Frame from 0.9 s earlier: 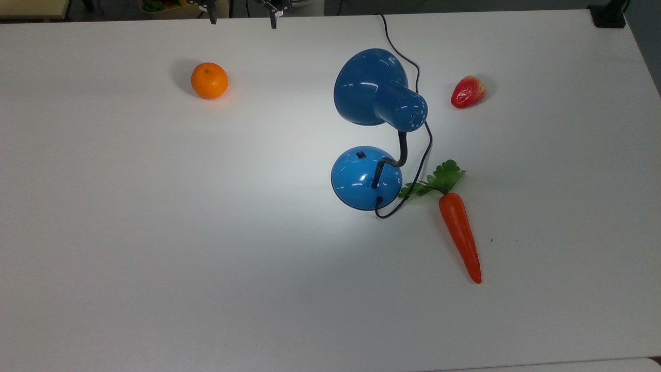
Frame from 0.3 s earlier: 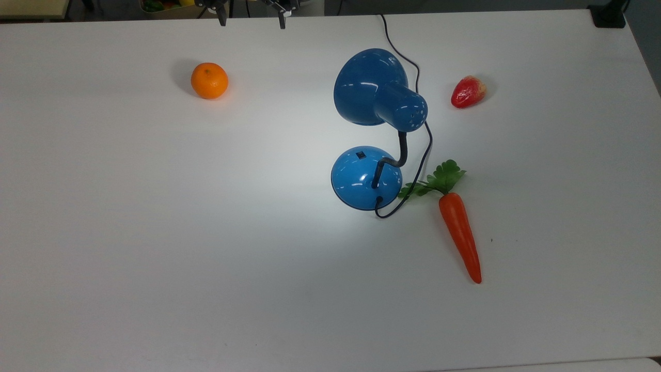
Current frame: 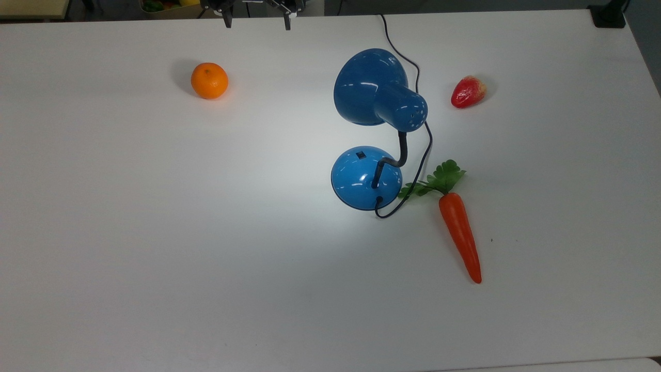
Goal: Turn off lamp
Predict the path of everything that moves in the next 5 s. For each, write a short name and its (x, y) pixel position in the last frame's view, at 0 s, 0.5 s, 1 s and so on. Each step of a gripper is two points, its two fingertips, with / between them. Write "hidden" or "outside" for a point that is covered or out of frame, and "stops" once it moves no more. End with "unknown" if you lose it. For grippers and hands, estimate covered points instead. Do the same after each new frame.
robot gripper: (228, 27)/(288, 29) (264, 41)/(294, 39) (302, 76)/(306, 75) (331, 104)/(334, 103) (355, 138)/(359, 137) (358, 150)/(362, 149) (356, 153)/(360, 152) (355, 155)/(359, 154) (351, 160)/(355, 159) stops

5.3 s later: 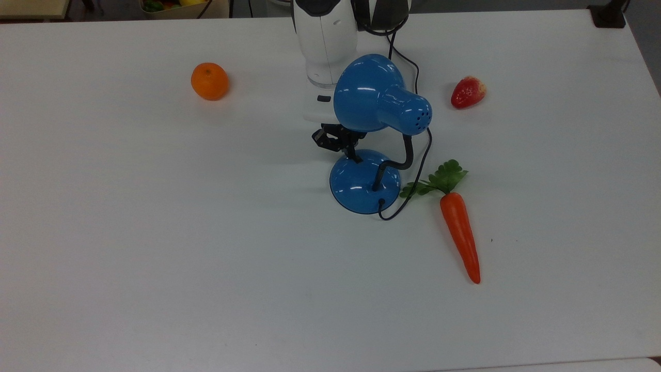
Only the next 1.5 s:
robot gripper: (349, 159)/(353, 158) (339, 122)/(343, 121) (290, 70)/(311, 68) (254, 45)/(291, 42)

